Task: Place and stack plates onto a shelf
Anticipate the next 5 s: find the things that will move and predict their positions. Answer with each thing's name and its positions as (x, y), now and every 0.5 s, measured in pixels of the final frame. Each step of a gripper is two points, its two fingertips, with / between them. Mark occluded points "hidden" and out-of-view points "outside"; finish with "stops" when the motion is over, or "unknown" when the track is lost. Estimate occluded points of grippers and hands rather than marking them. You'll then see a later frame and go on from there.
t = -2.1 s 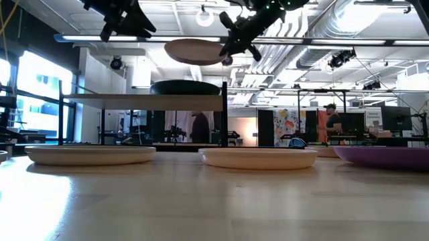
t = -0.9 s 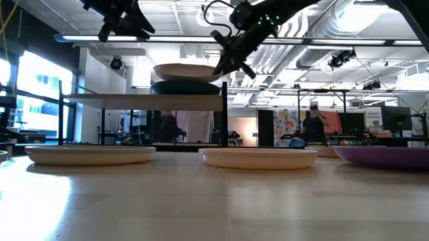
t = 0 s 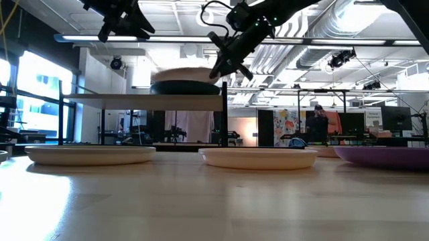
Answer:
pale pink plate: (186, 76) (186, 83) stops
purple plate: (393, 157) (393, 157) (393, 157) (393, 157) (393, 157) (393, 157) (393, 157) (393, 157) (395, 157) (397, 155) (357, 117)
robot's left gripper: (150, 37)/(154, 33) (150, 37)/(154, 33) (150, 37)/(154, 33) (147, 45)/(151, 41) (145, 48)/(149, 44) (145, 49)/(148, 45) (142, 53)/(145, 49) stops
robot's right gripper: (209, 77)/(210, 78) (208, 77)/(212, 80) (212, 76)/(216, 79) (231, 51)/(234, 56) (273, 63)/(275, 68) (331, 105)/(335, 108) (354, 126)/(358, 126) (358, 146)/(363, 145) (374, 161)/(378, 159) (384, 156)/(384, 156) (335, 96)/(335, 96)

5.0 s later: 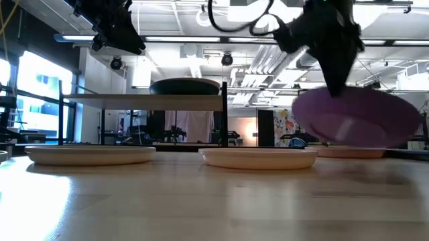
purple plate: (357, 117) (290, 73) (248, 62) (206, 50) (189, 52) (187, 64) (188, 71) stops
robot's right gripper: (335, 96)/(335, 96) (276, 51)/(276, 51) (233, 34)/(233, 34) (204, 35)/(204, 35) (201, 58)/(201, 58) (206, 67)/(206, 67) (210, 75)/(210, 75) (212, 76)/(212, 76) (211, 75)/(211, 75) stops

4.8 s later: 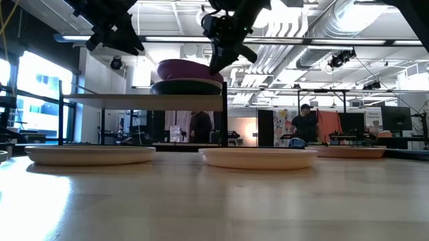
purple plate: (190, 73) (187, 76) (186, 80) stops
robot's left gripper: (139, 54)/(144, 50) (139, 54)/(144, 50) (139, 54)/(143, 51) (139, 54)/(143, 51) (143, 52)/(146, 47) (145, 48)/(147, 43) (145, 43)/(146, 37) (143, 35)/(143, 27) (148, 39)/(147, 30) stops
robot's right gripper: (209, 74)/(209, 74) (210, 74)/(209, 73) (211, 70)/(208, 68) (224, 73)/(222, 72) (254, 73)/(253, 75) (278, 47)/(280, 51) (336, 2)/(342, 8) outside outside outside outside

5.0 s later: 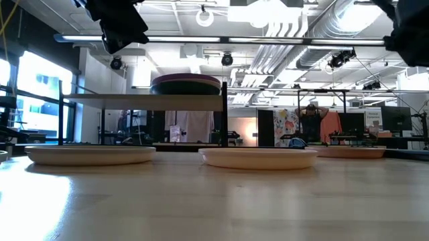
blue plate: hidden hidden hidden (421, 102) (404, 69) (360, 63) (266, 75) (243, 68) (219, 62) (210, 57) (211, 55)
robot's left gripper: (148, 41)/(147, 31) (149, 42)/(148, 33) (149, 42)/(148, 33) (150, 42)/(148, 34) (151, 42)/(148, 36) (150, 49)/(151, 40) (137, 59)/(144, 46) (135, 75)/(144, 63) (148, 88)/(159, 77) (155, 91)/(165, 80) (161, 88)/(161, 87)
robot's right gripper: outside outside outside outside outside (346, 13)/(346, 13) (292, 43)/(292, 43) (265, 40)/(265, 40) (261, 39)/(261, 39) (262, 40)/(262, 40) (258, 40)/(258, 40)

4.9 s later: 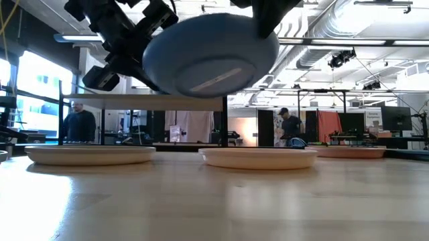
blue plate: (210, 56) (211, 55) (207, 56) (200, 40) (187, 31) (186, 50) (186, 68) (185, 71) (185, 74) stops
robot's left gripper: (159, 88)/(160, 86) (162, 88)/(162, 87) (161, 88)/(161, 88) (163, 67)/(163, 67) (155, 49)/(155, 49) (156, 49)/(156, 49) (159, 72)/(159, 72) (159, 81)/(160, 81) (156, 82)/(157, 82) (155, 83)/(160, 80) (155, 76)/(160, 71)
robot's right gripper: (260, 40)/(260, 40) (259, 38)/(257, 39) (273, 20)/(261, 24) (280, 1)/(272, 7) (276, 2)/(269, 8) (270, 6)/(266, 12) stops

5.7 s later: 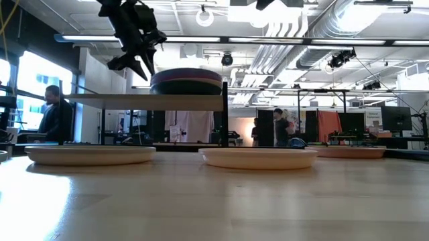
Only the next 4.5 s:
cream plate: (90, 155) (90, 155) (90, 155) (90, 155) (94, 155) (100, 155) (105, 155) (106, 155) (103, 155) (98, 155)
robot's left gripper: (147, 81)/(152, 77) (134, 74)/(139, 70) (94, 76)/(99, 73) (49, 108)/(57, 107) (48, 135)/(58, 133) (48, 149)/(58, 147) (54, 148)/(64, 145) (62, 158)/(73, 156) (68, 156)/(68, 156) (68, 149)/(68, 148)

